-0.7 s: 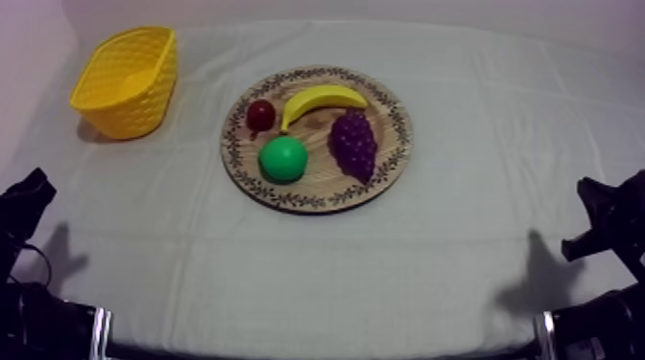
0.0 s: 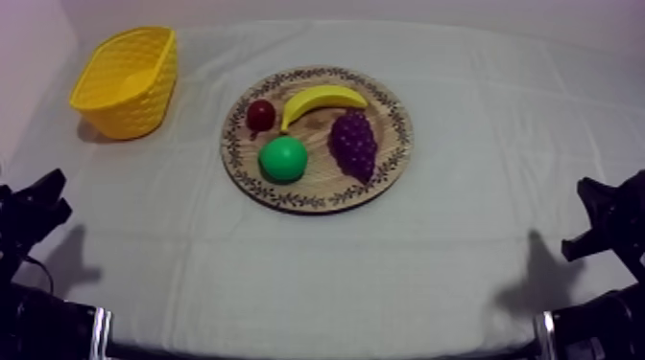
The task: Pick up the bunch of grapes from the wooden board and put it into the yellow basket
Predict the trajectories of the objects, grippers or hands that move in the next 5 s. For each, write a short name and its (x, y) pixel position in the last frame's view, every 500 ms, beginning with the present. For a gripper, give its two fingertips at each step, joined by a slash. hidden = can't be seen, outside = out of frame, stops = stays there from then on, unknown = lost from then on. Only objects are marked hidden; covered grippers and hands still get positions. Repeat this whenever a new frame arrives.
robot's left gripper: (59, 181)/(59, 181) (80, 190)/(80, 190) (69, 150)/(70, 150) (69, 85)/(69, 85) (151, 62)/(151, 62) (271, 65)/(272, 65) (363, 78)/(369, 79) (326, 89)/(393, 99) (317, 112)/(387, 125) (322, 129)/(385, 142) (327, 130)/(385, 141)

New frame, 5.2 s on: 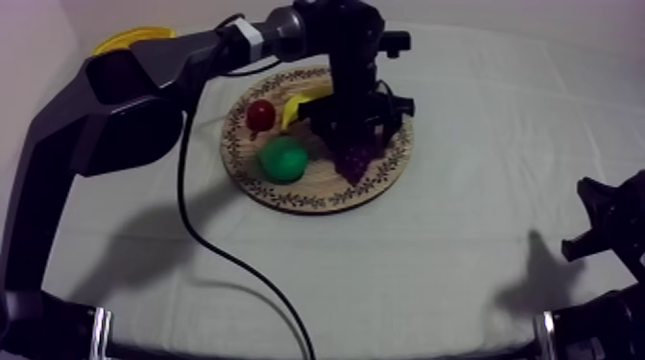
purple bunch of grapes: (356, 148) (355, 139) (338, 89) (302, 33) (198, 23) (125, 22) (114, 43) (128, 71) (138, 85) stops
robot's left gripper: (328, 135)/(382, 146) (329, 134)/(373, 144) (337, 77)/(388, 91) (278, 30)/(330, 40) (180, 17)/(222, 20) (99, 30)/(136, 26) (96, 48)/(132, 44) (100, 75)/(150, 68) (76, 64)/(127, 51) (57, 85)/(92, 78) (62, 164)/(73, 164)

